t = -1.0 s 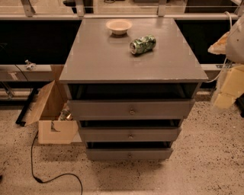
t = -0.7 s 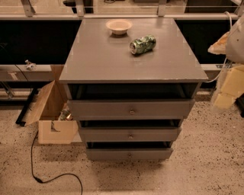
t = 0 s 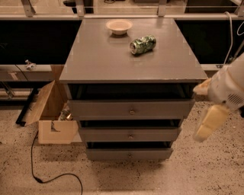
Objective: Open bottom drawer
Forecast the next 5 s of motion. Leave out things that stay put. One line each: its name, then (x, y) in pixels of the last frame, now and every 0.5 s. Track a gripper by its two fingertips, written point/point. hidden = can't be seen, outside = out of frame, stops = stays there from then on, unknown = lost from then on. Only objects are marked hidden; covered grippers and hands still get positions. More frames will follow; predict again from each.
white gripper with yellow padded fingers: (194, 90)/(197, 140) (184, 106)/(189, 152) (175, 122)/(180, 164) (164, 136)/(170, 175) (152, 146)/(158, 184) (151, 147)/(158, 183) (149, 148)/(154, 181) (147, 150)/(150, 179) (146, 150)/(148, 178) (147, 148)/(148, 176) (147, 147)/(149, 174)

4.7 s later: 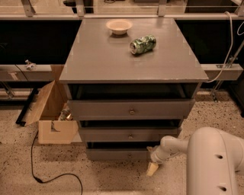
gray wooden drawer with knob: (129, 152) (129, 152) (129, 152) (129, 152) (129, 154) (129, 155) (129, 155) (129, 156) (129, 157) (130, 159) (130, 162)
white gripper with yellow padded fingers: (147, 148)/(148, 176) (148, 146)/(149, 173) (149, 144)/(150, 171) (148, 146)/(148, 165) (149, 150)/(148, 160) (149, 153)/(148, 164) (149, 148)/(150, 167) (149, 146)/(151, 173) (150, 153)/(152, 176) (152, 160)/(153, 180) (152, 166)/(153, 183)

